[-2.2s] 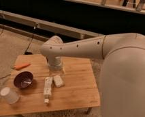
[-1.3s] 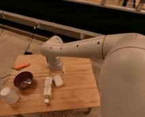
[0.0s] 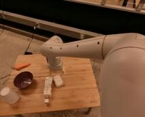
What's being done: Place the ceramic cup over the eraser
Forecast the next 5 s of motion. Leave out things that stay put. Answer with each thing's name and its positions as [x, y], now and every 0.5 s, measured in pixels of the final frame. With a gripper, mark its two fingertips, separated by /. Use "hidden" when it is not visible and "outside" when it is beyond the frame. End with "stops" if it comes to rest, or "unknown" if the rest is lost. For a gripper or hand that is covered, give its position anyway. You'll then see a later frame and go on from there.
robot's right gripper: [52, 78]/[66, 76] [52, 78]/[66, 76] [52, 77]/[66, 75] [39, 74]/[53, 69] [21, 77]/[36, 71] [14, 82]/[30, 74] [14, 82]/[30, 73] outside/[12, 80] outside/[6, 88] outside/[8, 88] outside/[11, 86]

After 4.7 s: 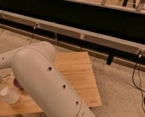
white ceramic cup: [10, 96] [10, 96] [10, 96] [10, 96] [10, 96] [10, 96] [9, 97] [6, 96] [8, 87] [13, 78] [19, 72]
robot's right gripper: outside/[10, 87] outside/[11, 87] outside/[10, 88] outside/[12, 88] outside/[13, 89] [1, 103]/[14, 90] [5, 98]/[9, 94] [4, 96]/[5, 95] [4, 87]/[5, 86] [11, 77]/[12, 76] [18, 72]/[20, 71]

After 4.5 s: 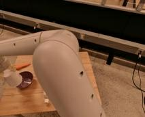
white ceramic cup: [13, 78] [19, 72] [25, 66] [30, 62] [34, 60] [38, 58] [40, 56] [43, 54] [45, 52] [46, 52] [47, 53]
robot's right gripper: [11, 77]/[12, 76] [18, 72]/[20, 71] [26, 64]/[27, 64] [30, 60]/[31, 60] [37, 58]/[38, 57] [40, 56]/[41, 56] [41, 55]/[42, 55] [43, 53]/[44, 53] [46, 51]/[46, 50] [46, 51]/[47, 51] [47, 52]/[48, 52]

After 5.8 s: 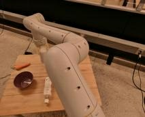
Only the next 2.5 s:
white ceramic cup: [45, 56] [45, 58] [46, 61] [46, 63] [45, 64] [45, 66]
robot's right gripper: [45, 55]/[46, 54] [45, 57]/[46, 57] [46, 60]/[47, 60] [46, 62]/[47, 62] [44, 65]/[47, 63] [41, 66]/[52, 61]

